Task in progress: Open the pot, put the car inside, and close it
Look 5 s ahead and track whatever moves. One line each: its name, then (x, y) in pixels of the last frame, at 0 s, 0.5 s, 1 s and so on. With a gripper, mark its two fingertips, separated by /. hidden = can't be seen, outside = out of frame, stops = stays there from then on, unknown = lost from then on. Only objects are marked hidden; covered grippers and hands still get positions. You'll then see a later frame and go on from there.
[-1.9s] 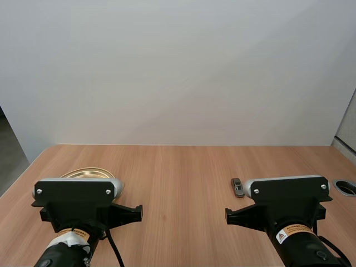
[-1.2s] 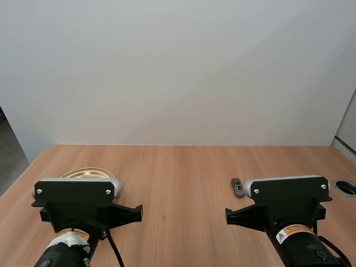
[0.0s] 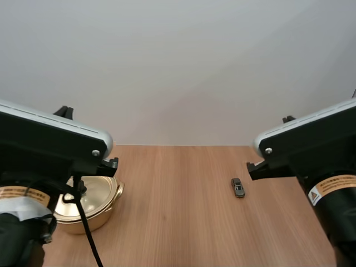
gold pot lid with black knob: (80, 193) (80, 193) (80, 193) (80, 193) (80, 193) (80, 193) (79, 193) (82, 178) (100, 101) (91, 44) (91, 46)
robot's left gripper: (62, 112)/(62, 112) (34, 87)/(34, 87) (47, 118)/(53, 120) (59, 150)/(84, 158) (66, 169)/(89, 177) (72, 178)/(94, 185) (75, 183)/(92, 188) (76, 174)/(85, 177) (92, 84)/(104, 87) (74, 36)/(91, 42) (74, 36)/(91, 42)
robot's right gripper: (293, 117)/(293, 117) (286, 96)/(286, 96) (255, 135)/(255, 135) (248, 135)/(248, 135) (247, 140)/(247, 140) (247, 140)/(247, 140) (247, 141)/(247, 141) (247, 140)/(247, 140) (240, 155)/(268, 147) (234, 166)/(260, 157) (236, 161)/(256, 154)

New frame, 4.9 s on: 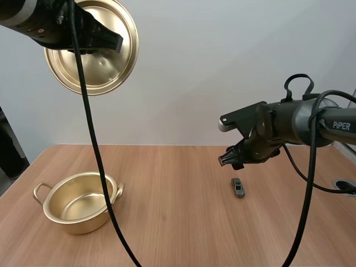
gold pot lid with black knob: (91, 46) (92, 47) (92, 48) (92, 48) (92, 48) (93, 39) (88, 4) (68, 0) (54, 0) (56, 50) (70, 131)
dark gray toy car: (238, 187) (238, 187) (238, 187) (238, 187) (230, 172) (214, 155) (157, 142) (94, 175) (82, 200) (92, 203) (100, 201)
robot's left gripper: (75, 37)/(91, 42) (75, 37)/(91, 43) (75, 40)/(92, 46) (75, 40)/(92, 46) (76, 41)/(92, 47) (81, 37)/(97, 42) outside outside outside outside (61, 130)/(76, 133)
robot's right gripper: (235, 163)/(259, 155) (230, 168)/(256, 162) (233, 180)/(257, 176) (229, 186)/(252, 182) (231, 185)/(239, 183) (216, 143)/(223, 141) (151, 141)/(157, 138) (71, 167)/(78, 162) (82, 198)/(87, 192) (92, 175)/(94, 173) (167, 107)/(167, 107)

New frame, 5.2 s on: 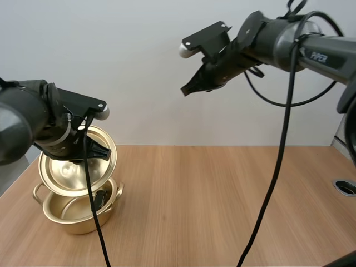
gold pot lid with black knob: (78, 160) (83, 191) (78, 201) stops
gold two-handled pot: (79, 202) (79, 205) (76, 210) stops
robot's left gripper: (70, 152)/(82, 156) (79, 182)/(90, 184) (73, 191)/(88, 193) (62, 118)/(94, 123) (76, 120)/(112, 125) (90, 84)/(136, 82) (125, 168)/(158, 168) (94, 185)/(126, 177) (78, 193)/(112, 186) (84, 151)/(121, 148) (83, 165)/(120, 169)
robot's right gripper: (197, 88)/(197, 88) (236, 76)/(236, 76) (237, 79)/(237, 79) (238, 78)/(238, 78) (248, 83)/(248, 83) (276, 104)/(276, 104) (270, 172)/(270, 172) (266, 178)/(266, 178) (271, 177)/(271, 177) (275, 177)/(275, 177) (276, 177)/(276, 177)

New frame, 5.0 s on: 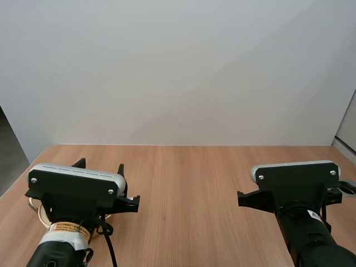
robot's left gripper: (83, 165)/(120, 169) (85, 191)/(120, 189) (102, 189)/(104, 189) stops
robot's right gripper: (276, 177)/(276, 177) (276, 177)/(276, 177) (276, 177)/(276, 177) (276, 177)/(276, 177) (270, 170)/(270, 170) (278, 168)/(278, 168) (262, 166)/(262, 166) (260, 156)/(260, 156) (249, 173)/(249, 173) (240, 195)/(240, 195) (254, 198)/(254, 198)

